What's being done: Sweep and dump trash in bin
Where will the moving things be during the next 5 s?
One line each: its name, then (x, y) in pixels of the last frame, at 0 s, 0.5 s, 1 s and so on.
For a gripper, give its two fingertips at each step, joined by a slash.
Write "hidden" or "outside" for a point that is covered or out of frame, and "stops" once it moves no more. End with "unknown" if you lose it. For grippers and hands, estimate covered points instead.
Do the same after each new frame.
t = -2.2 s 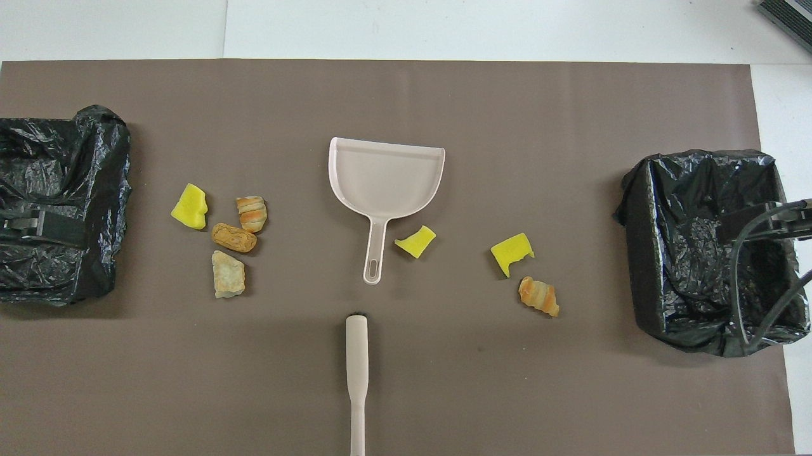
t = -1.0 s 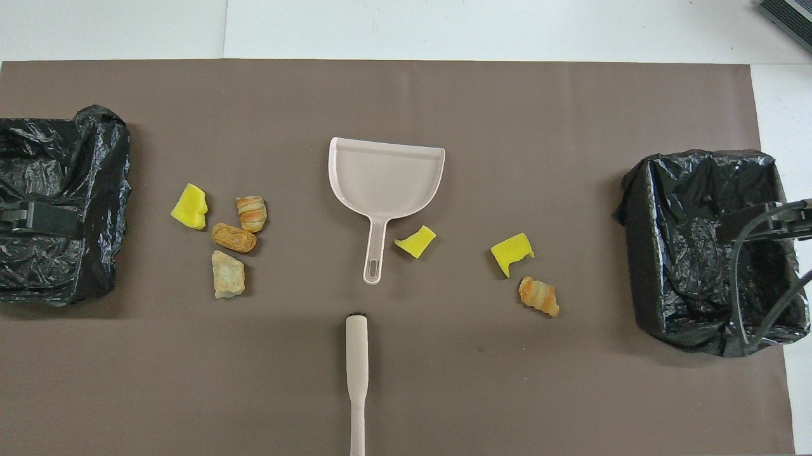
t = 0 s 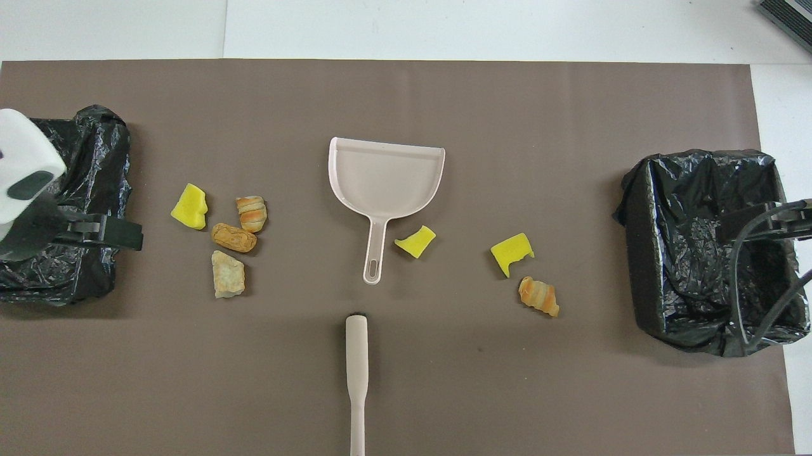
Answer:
beige hand brush: (358, 386) (358, 386) (358, 386) (358, 386) (358, 386) (356, 383) (352, 376) (348, 370) (270, 317) (156, 253) (125, 250)
robot's left gripper: (134, 240)/(62, 236) (267, 300)/(202, 293) (351, 381)/(296, 373) (376, 417)/(326, 407) (387, 442)/(338, 433) (387, 446)/(339, 437) (375, 441)/(350, 436) (351, 426)/(336, 423) (289, 358)/(273, 356) (156, 309)/(139, 309) (123, 303)/(107, 303)
robot's right gripper: (796, 232)/(722, 235) (796, 232)/(722, 235) (796, 232)/(722, 235) (796, 232)/(722, 235) (795, 232)/(722, 236) (790, 233)/(716, 238) (786, 234)/(712, 239) (783, 233)/(710, 239) (709, 223)/(641, 226) (561, 234)/(501, 232) (456, 229)/(403, 218)

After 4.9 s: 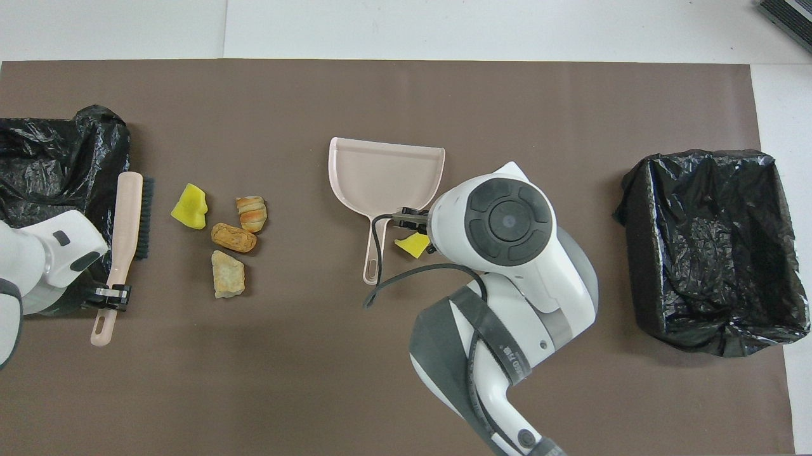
beige dustpan: (386, 190) (386, 190) (386, 190) (388, 191) (400, 187) (404, 205) (404, 229) (400, 245) (392, 254) stops
beige hand brush: (123, 250) (135, 250) (146, 248) (161, 247) (195, 254) (164, 253) (175, 276) (216, 291) (262, 299) (315, 311) (334, 305)
chunky yellow sponge piece: (190, 208) (190, 208) (190, 208) (196, 207) (227, 212) (230, 210) (230, 210) (237, 210) (250, 213) (263, 224) (263, 224)
short striped croissant piece: (251, 213) (251, 213) (251, 213) (251, 213) (261, 215) (263, 215) (263, 215) (268, 212) (277, 207) (283, 201) (283, 201)
brown bread nugget: (233, 237) (233, 237) (233, 237) (233, 237) (247, 248) (250, 251) (250, 251) (263, 250) (303, 252) (367, 262) (368, 258)
pale bread piece with striped crust: (228, 275) (228, 275) (228, 275) (228, 275) (233, 276) (230, 276) (230, 276) (249, 278) (288, 283) (336, 291) (350, 288)
robot's left gripper: (120, 303)/(103, 302) (135, 298)/(119, 298) (146, 295)/(131, 296) (159, 293)/(144, 293) (202, 305)/(187, 305) (155, 293)/(138, 295) (177, 329)/(162, 331) (225, 336)/(210, 337) (268, 343)/(254, 344) (322, 358)/(308, 357) (343, 353)/(329, 354)
robot's right gripper: (467, 231)/(413, 221) (403, 241)/(359, 231) (388, 247)/(359, 242) (385, 248)/(367, 246) (414, 242)/(397, 245) (464, 234)/(453, 247) (470, 233)/(466, 250) (468, 238)/(467, 255) (453, 239)/(453, 255) stops

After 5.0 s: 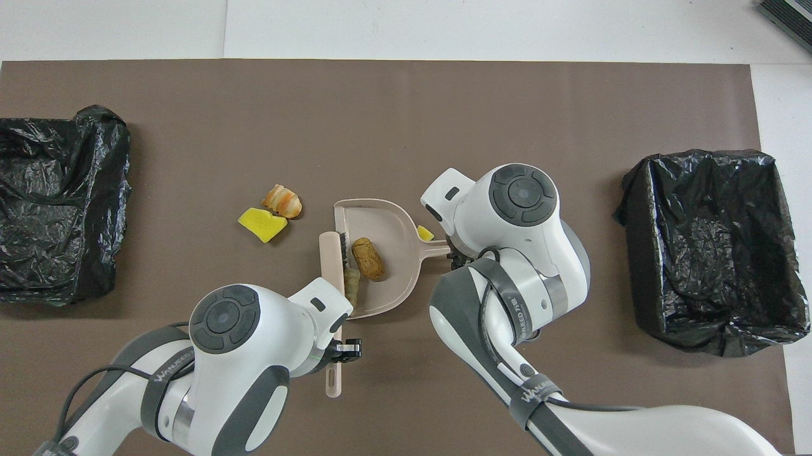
beige dustpan: (386, 256) (386, 256) (386, 256) (383, 256) (382, 256) (382, 256) (379, 251) (382, 243) (427, 217) (524, 195) (636, 204)
beige hand brush: (334, 305) (329, 287) (237, 237) (225, 224) (252, 249) (304, 279) (320, 282) (296, 266) (274, 262) (304, 285) (350, 323)
chunky yellow sponge piece: (263, 224) (263, 224) (263, 224) (264, 224) (282, 243) (336, 261) (353, 261) (352, 253) (391, 227) (486, 207) (596, 218)
short striped croissant piece: (283, 201) (283, 201) (283, 201) (283, 201) (297, 210) (345, 227) (366, 230) (369, 221) (410, 194) (503, 173) (609, 182)
brown bread nugget: (368, 258) (373, 254) (373, 253) (370, 253) (369, 253) (378, 250) (391, 252) (394, 246) (437, 220) (534, 199) (645, 207)
pale bread piece with striped crust: (350, 288) (357, 289) (358, 289) (355, 289) (355, 289) (369, 289) (378, 285) (379, 278) (421, 254) (517, 235) (629, 243)
robot's left gripper: (343, 353)/(329, 354) (345, 336)/(330, 338) (234, 291)/(219, 291) (210, 264)/(196, 261) (237, 293)/(224, 289) (301, 326)/(287, 323) (333, 335)/(319, 335) (300, 311)/(285, 313) (274, 307)/(259, 310) (313, 335)/(297, 334) (364, 372)/(349, 373)
robot's right gripper: (450, 238)/(451, 254) (450, 238)/(451, 254) (450, 238)/(451, 254) (447, 239)/(448, 255) (447, 236)/(448, 252) (447, 237)/(449, 253) (444, 238)/(445, 253) (444, 235)/(445, 251) (491, 212)/(490, 229) (606, 179)/(606, 197) (726, 184)/(728, 202)

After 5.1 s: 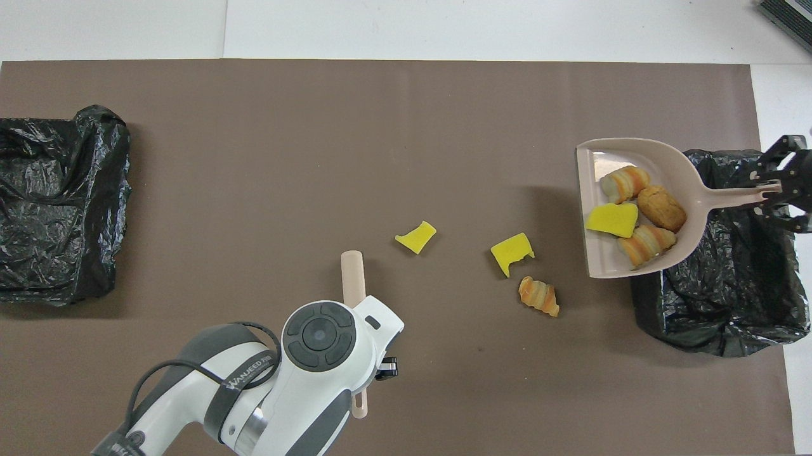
beige dustpan: (652, 205) (761, 237) (785, 262) (793, 267) (792, 250) (718, 216) (600, 173) (498, 156) (418, 159) (385, 154) (377, 153)
chunky yellow sponge piece: (613, 219) (721, 243) (707, 258) (673, 261) (675, 261) hidden (675, 261) hidden (675, 261) stops
short striped croissant piece: (624, 184) (735, 207) (727, 225) (694, 234) (694, 237) hidden (694, 237) hidden (694, 237) stops
brown bread nugget: (661, 208) (776, 232) (750, 256) (706, 270) (707, 270) (707, 270) (707, 270) hidden (707, 270) stops
pale bread piece with striped crust: (646, 244) (760, 269) (740, 295) (695, 309) (695, 309) (695, 309) (695, 309) hidden (695, 309) stops
robot's left gripper: (367, 373)/(352, 375) (366, 377)/(352, 379) (367, 374)/(352, 376) (364, 373)/(350, 374) (367, 345)/(326, 347) (316, 288)/(264, 292) (235, 255)/(179, 260) (148, 243)/(83, 248) (126, 238)/(59, 241) (126, 238)/(59, 241) (131, 231)/(65, 235)
robot's right gripper: (744, 187)/(747, 206) outside outside outside outside outside (668, 227)/(650, 235) (522, 217)/(504, 221) (429, 217)/(412, 218) (376, 205)/(360, 203) (392, 200)/(343, 191)

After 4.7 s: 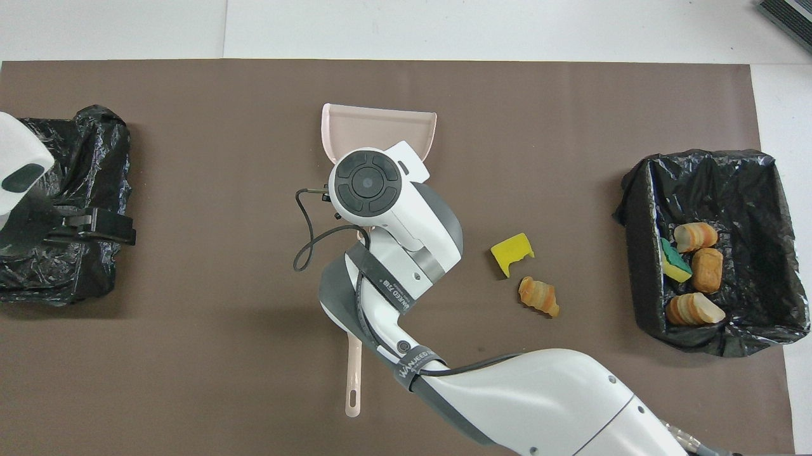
beige dustpan: (377, 153) (377, 153) (377, 153) (377, 153) (377, 153) (377, 153) (377, 153) (378, 153) (375, 147) (337, 119) (281, 113)
beige hand brush: (355, 329) (355, 329) (355, 329) (355, 329) (355, 329) (355, 329) (355, 329) (355, 329) (358, 329) (365, 331) (422, 309)
robot's left gripper: (127, 236)/(60, 239) (143, 224)/(79, 228) (206, 173)/(149, 175) (301, 139)/(249, 136) (368, 171)/(320, 164) (394, 215)/(350, 204) (388, 221)/(342, 211) (386, 222)/(349, 215) (371, 217)/(355, 214) (312, 186)/(296, 181) (228, 171)/(214, 161)
robot's right gripper: (378, 203)/(352, 199) (398, 221)/(345, 211) (390, 324)/(337, 318) (397, 369)/(345, 363) (394, 370)/(342, 364) (390, 373)/(338, 368) (385, 373)/(335, 368) (379, 369)/(338, 366) (373, 368)/(345, 366) (366, 367)/(353, 366) (416, 348)/(402, 346)

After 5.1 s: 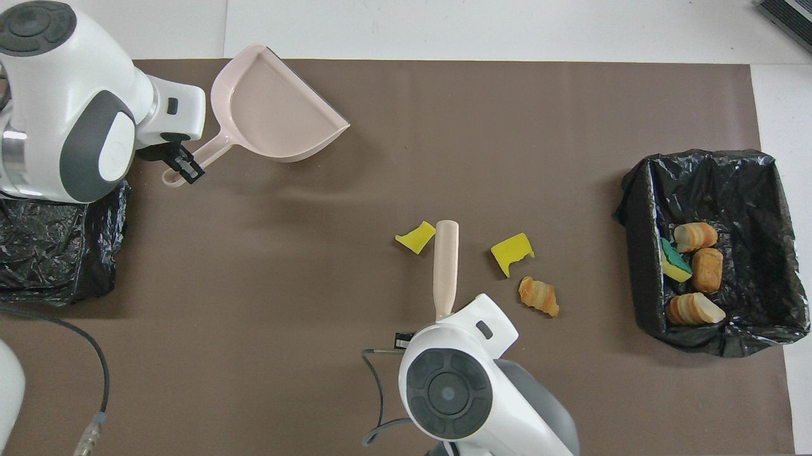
beige dustpan: (264, 114) (274, 173) (285, 227) (292, 218) (309, 227) (327, 244) (327, 248) stops
beige hand brush: (444, 300) (504, 320) (558, 338) (536, 312) (495, 292) (443, 284) (379, 276) (377, 270) (422, 265) (416, 264) (372, 269)
small yellow sponge scrap: (416, 239) (416, 239) (416, 239) (416, 239) (416, 239) (384, 232) (339, 218) (320, 226) (313, 228) stops
notched yellow sponge scrap: (511, 252) (511, 252) (511, 252) (502, 244) (461, 227) (414, 212) (371, 200) (382, 208) (385, 210) (366, 213) (336, 218)
striped croissant piece: (539, 296) (546, 296) (550, 294) (524, 271) (469, 255) (429, 254) (363, 248) (338, 252) (330, 253) stops
robot's left gripper: (197, 174)/(185, 161) (146, 213)/(143, 197) (191, 242)/(189, 225) (201, 236)/(199, 218) (220, 246)/(218, 230) (241, 259)/(240, 242) (242, 263)/(241, 246) (237, 264)/(236, 247) stops
robot's right gripper: (448, 340)/(433, 338) (523, 332)/(509, 327) (551, 377)/(537, 370) (536, 357)/(523, 351) (502, 328)/(488, 328) (454, 321)/(440, 321) (385, 315)/(372, 315) (365, 311)/(351, 310) (443, 301)/(429, 301) (433, 298)/(420, 301) (386, 308)/(373, 311)

